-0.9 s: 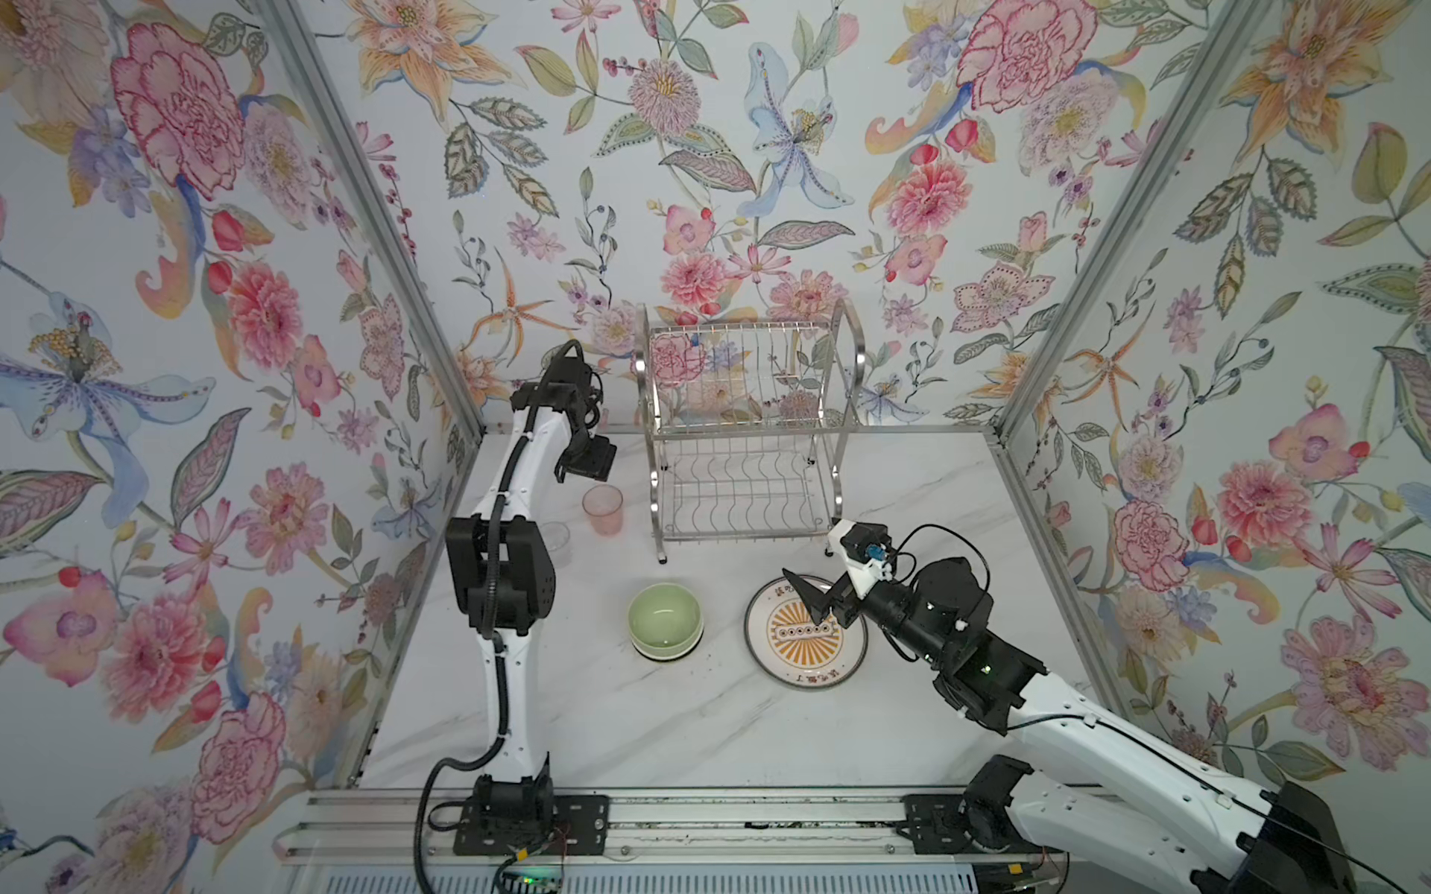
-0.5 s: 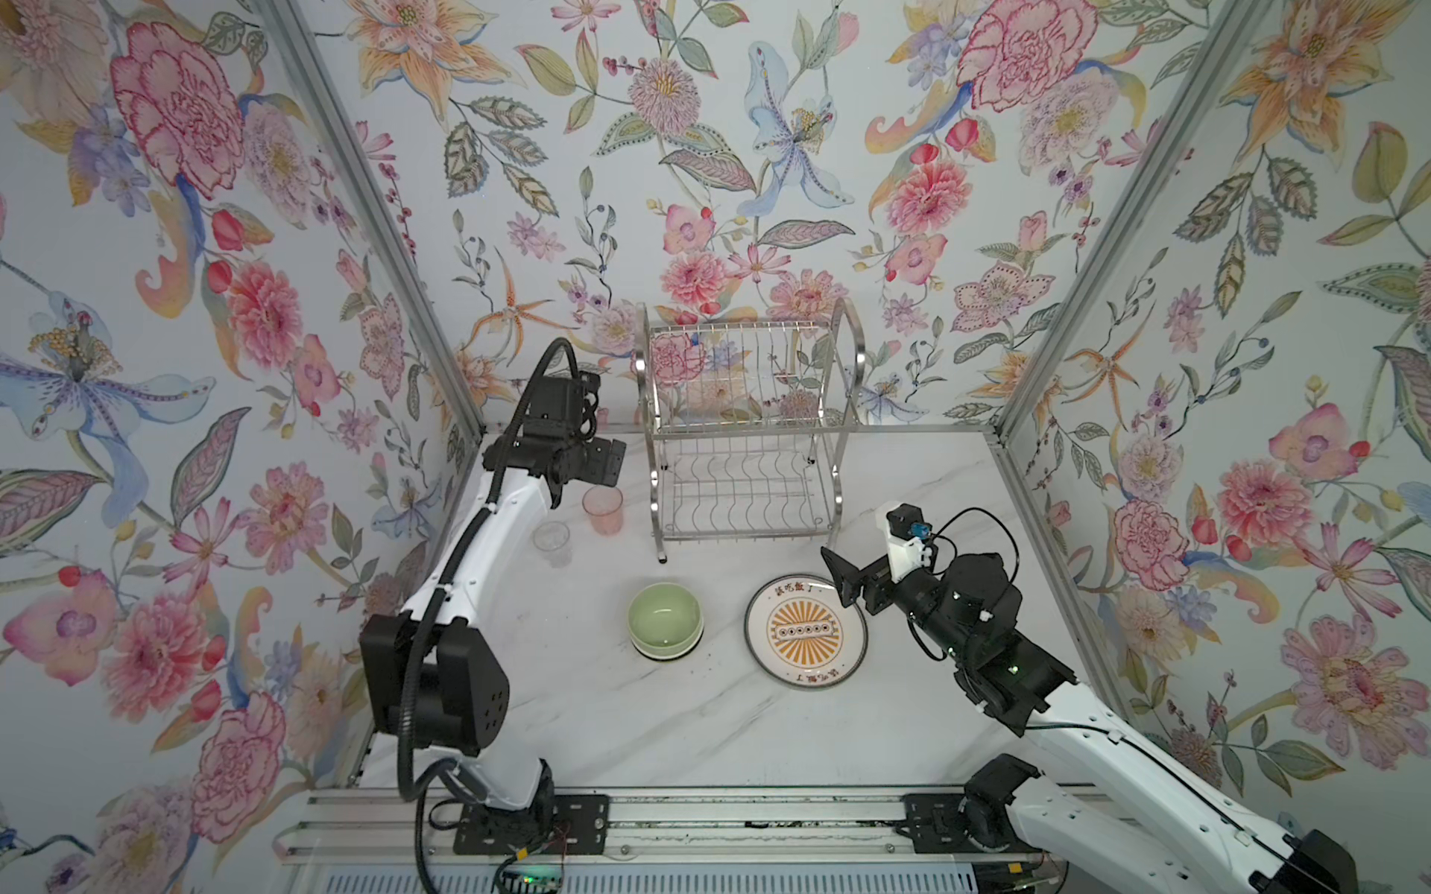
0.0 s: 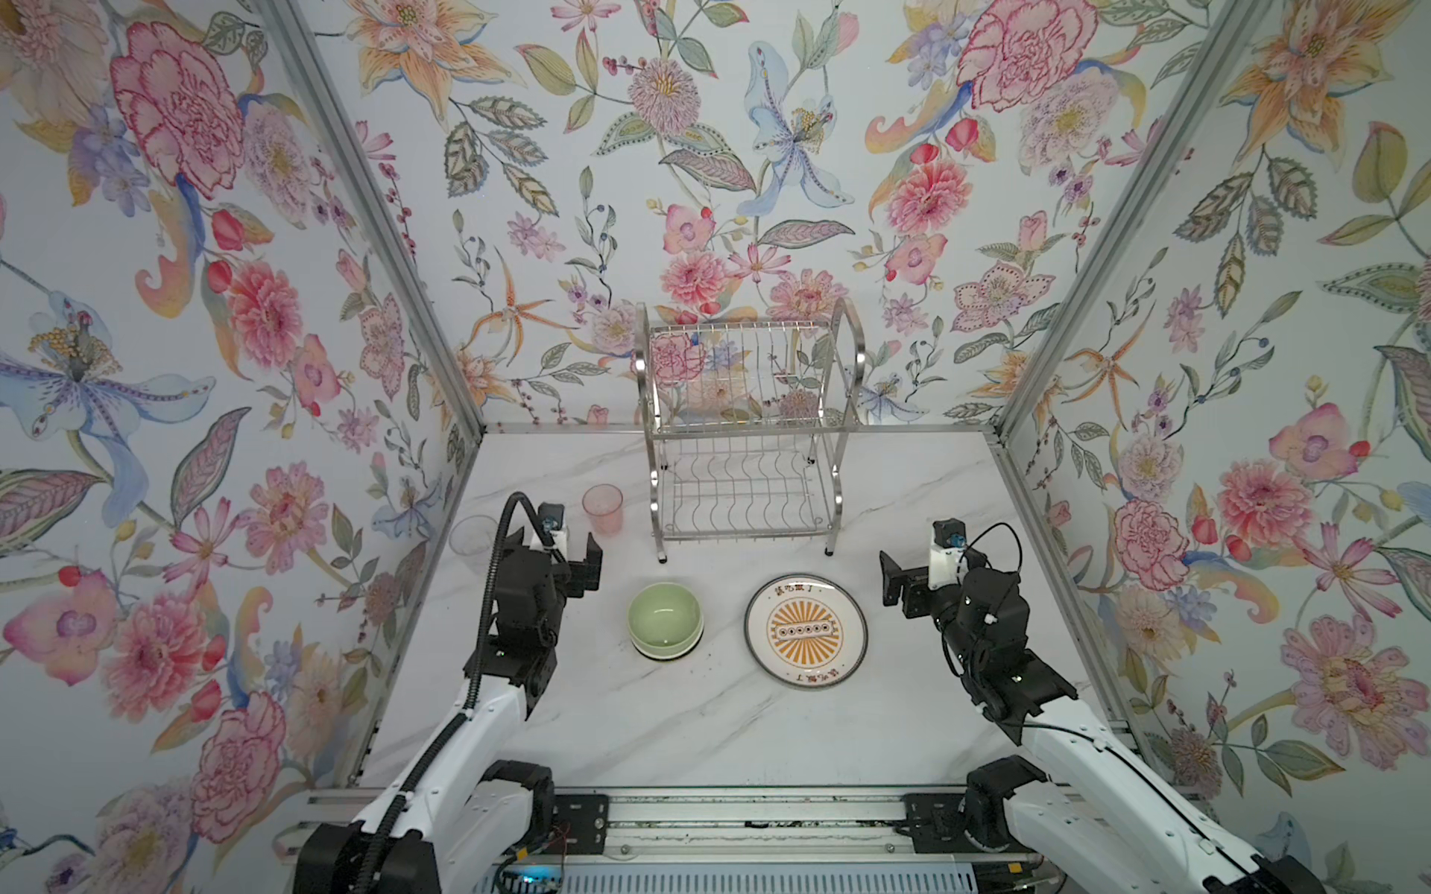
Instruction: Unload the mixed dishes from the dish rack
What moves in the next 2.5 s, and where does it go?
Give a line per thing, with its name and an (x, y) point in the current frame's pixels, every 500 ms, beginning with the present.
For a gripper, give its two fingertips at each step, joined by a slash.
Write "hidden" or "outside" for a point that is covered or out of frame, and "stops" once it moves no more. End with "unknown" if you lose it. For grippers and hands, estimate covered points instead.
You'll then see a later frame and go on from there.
robot's left gripper: (526, 531)/(589, 536) (518, 568)/(579, 566) (518, 559)/(579, 556) (511, 547)/(571, 543) stops
robot's right gripper: (882, 554)/(943, 545) (937, 566)/(1000, 576) (927, 558)/(986, 565) (926, 544)/(985, 552) stops

